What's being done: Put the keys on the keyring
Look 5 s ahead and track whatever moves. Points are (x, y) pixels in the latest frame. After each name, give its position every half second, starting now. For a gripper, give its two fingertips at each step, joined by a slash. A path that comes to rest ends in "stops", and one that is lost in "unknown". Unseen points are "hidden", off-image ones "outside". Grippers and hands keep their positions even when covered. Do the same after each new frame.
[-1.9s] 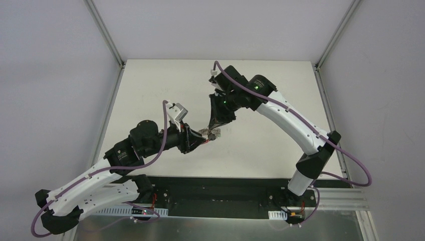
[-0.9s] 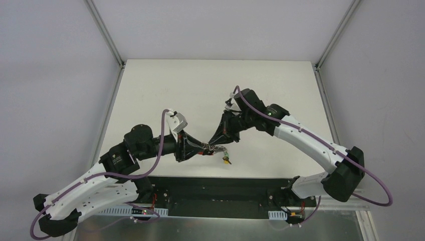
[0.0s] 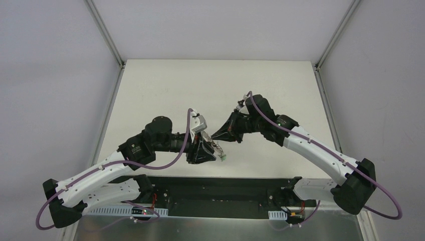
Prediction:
metal keyring holder with red handle and keys: (212, 144) (213, 142) (214, 138) (215, 137) stops
robot's left gripper: (215, 152)/(217, 157) (219, 146)/(221, 151) (212, 137)/(215, 141) (209, 133)/(212, 137) (214, 139)/(216, 144) (220, 141)/(222, 146) (225, 141)/(227, 146) (226, 141)/(228, 146) (220, 133)/(222, 137) (218, 130)/(221, 134) (213, 127)/(216, 132)
robot's right gripper: (212, 137)/(212, 137) (214, 135)/(214, 135) (216, 134)/(216, 134) (218, 136)/(218, 136) (220, 135)/(220, 135) stops

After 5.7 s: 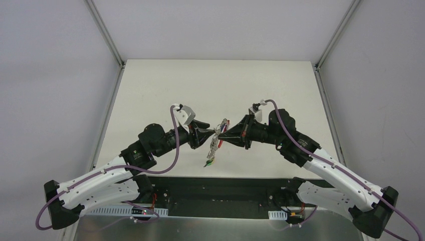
metal keyring holder with red handle and keys: (218, 138) (216, 138) (215, 137) (215, 136) (216, 134) (218, 131) stops
robot's left gripper: (210, 125)/(214, 129) (209, 130)/(212, 135) (208, 141)/(210, 148) (223, 145)/(224, 152) (213, 139)/(215, 146) (214, 136)/(216, 143) (227, 135)/(227, 140) (220, 127)/(221, 132) stops
robot's right gripper: (219, 137)/(219, 137) (219, 137)/(219, 137) (218, 135)/(218, 135) (217, 133)/(217, 133) (219, 130)/(219, 130) (221, 126)/(221, 126) stops

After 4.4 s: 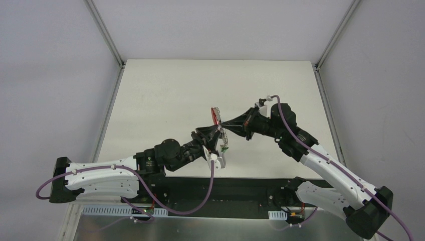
metal keyring holder with red handle and keys: (220, 127) (219, 129) (220, 127) (223, 126) (222, 128) (217, 127) (211, 132) (207, 141) (208, 149) (207, 154) (209, 156)
robot's left gripper: (219, 126)/(220, 130) (220, 125)/(221, 129) (222, 126)/(222, 127) (224, 122)/(224, 122) (222, 123)/(222, 123) (217, 122)/(217, 122) (209, 125)/(209, 125) (206, 136)/(206, 136) (208, 142)/(208, 142) (207, 147)/(207, 147) (208, 149)/(208, 149)
robot's right gripper: (222, 124)/(222, 124) (222, 125)/(222, 125) (222, 125)/(222, 125) (224, 124)/(224, 124) (224, 126)/(224, 126) (225, 133)/(226, 136) (238, 127)/(240, 126) (226, 141)/(228, 135) (219, 151)/(218, 142) (213, 154)/(211, 145) (208, 153)/(207, 146)

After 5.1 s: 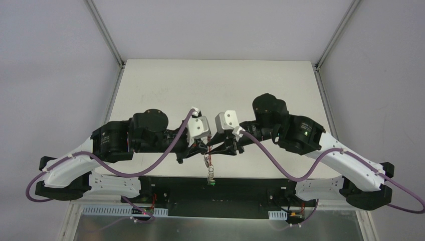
metal keyring holder with red handle and keys: (209, 156) (208, 159) (209, 158) (216, 158) (224, 154) (223, 152) (230, 152) (233, 152) (232, 152) (231, 153) (227, 156)
robot's left gripper: (208, 149)/(208, 149) (209, 150)/(209, 150) (208, 151)/(208, 151) (206, 148)/(206, 157) (217, 153)/(217, 161) (223, 149)/(223, 157) (220, 147)/(220, 156) (229, 149)/(229, 155) (231, 150)/(230, 156) (229, 150)/(229, 156) (226, 147)/(226, 153)
robot's right gripper: (208, 153)/(207, 146) (208, 151)/(208, 149) (208, 150)/(208, 150) (217, 156)/(217, 156) (222, 150)/(222, 150) (225, 147)/(225, 147) (233, 145)/(233, 145) (233, 146)/(233, 146) (233, 147)/(233, 147) (232, 149)/(232, 149) (228, 151)/(228, 151)

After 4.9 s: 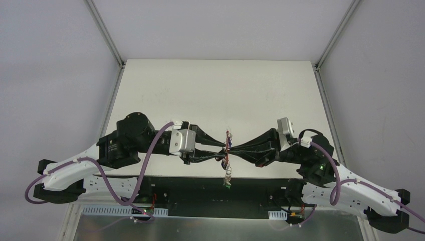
metal keyring holder with red handle and keys: (227, 156) (227, 156) (227, 156) (228, 156) (227, 156) (223, 160) (221, 163) (216, 166) (214, 161) (216, 152) (219, 150)
robot's left gripper: (226, 147)/(226, 153) (226, 148)/(225, 154) (226, 149)/(225, 154) (227, 150)/(227, 150) (228, 150)/(228, 150) (224, 154)/(224, 154) (222, 157)/(222, 157) (217, 156)/(217, 156) (217, 152)/(217, 152) (211, 147)/(211, 153) (216, 147)/(217, 152)
robot's right gripper: (228, 151)/(228, 151) (228, 151)/(228, 151) (227, 151)/(227, 151) (227, 152)/(227, 152) (229, 155)/(229, 149) (233, 159)/(232, 150) (223, 163)/(222, 154) (216, 159)/(215, 156) (216, 155)/(216, 155) (219, 149)/(219, 149) (219, 146)/(219, 146)

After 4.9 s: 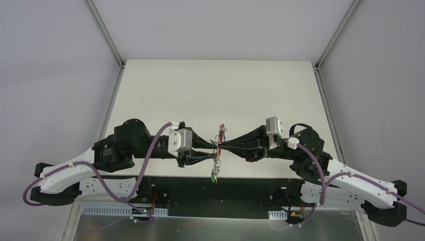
metal keyring holder with red handle and keys: (219, 150) (218, 149) (218, 150) (221, 152) (224, 150) (222, 150) (220, 150) (223, 149) (224, 152) (218, 148) (215, 157)
robot's left gripper: (217, 148)/(217, 153) (212, 146)/(212, 152) (212, 145)/(213, 149) (218, 147)/(218, 147) (220, 148)/(220, 148) (218, 143)/(218, 143) (215, 143)/(215, 147) (217, 146)/(217, 146) (220, 147)/(220, 147) (217, 146)/(217, 146) (214, 159)/(214, 159)
robot's right gripper: (219, 146)/(219, 146) (220, 146)/(220, 146) (220, 148)/(220, 148) (222, 149)/(222, 149) (221, 148)/(221, 148) (216, 144)/(216, 144) (212, 142)/(212, 142) (215, 144)/(215, 144) (218, 148)/(218, 148) (230, 155)/(231, 144) (225, 164)/(226, 153)

